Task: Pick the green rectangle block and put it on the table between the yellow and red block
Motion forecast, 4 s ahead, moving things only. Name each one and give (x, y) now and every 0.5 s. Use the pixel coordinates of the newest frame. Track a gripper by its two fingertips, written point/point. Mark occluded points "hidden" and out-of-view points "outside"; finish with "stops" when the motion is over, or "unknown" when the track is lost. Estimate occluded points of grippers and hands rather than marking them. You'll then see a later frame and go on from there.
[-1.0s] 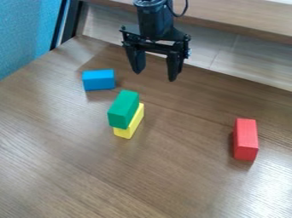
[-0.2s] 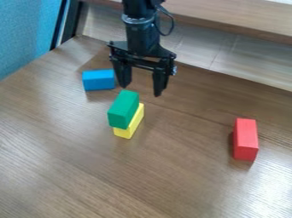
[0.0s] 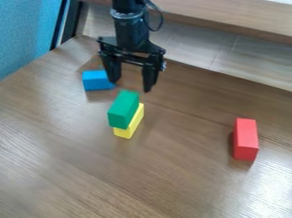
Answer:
green rectangular block: (123, 109) (123, 109) (123, 109) (122, 109) (151, 90) (185, 90) (193, 114) (186, 129) (186, 134)
black robot gripper: (113, 83)/(146, 92) (101, 92)/(134, 99) (104, 105)/(138, 109) (106, 117)/(132, 121) (135, 100)/(161, 106) (170, 99)/(196, 107) (178, 122)/(202, 132) (171, 136)/(194, 147) (166, 140)/(197, 152)

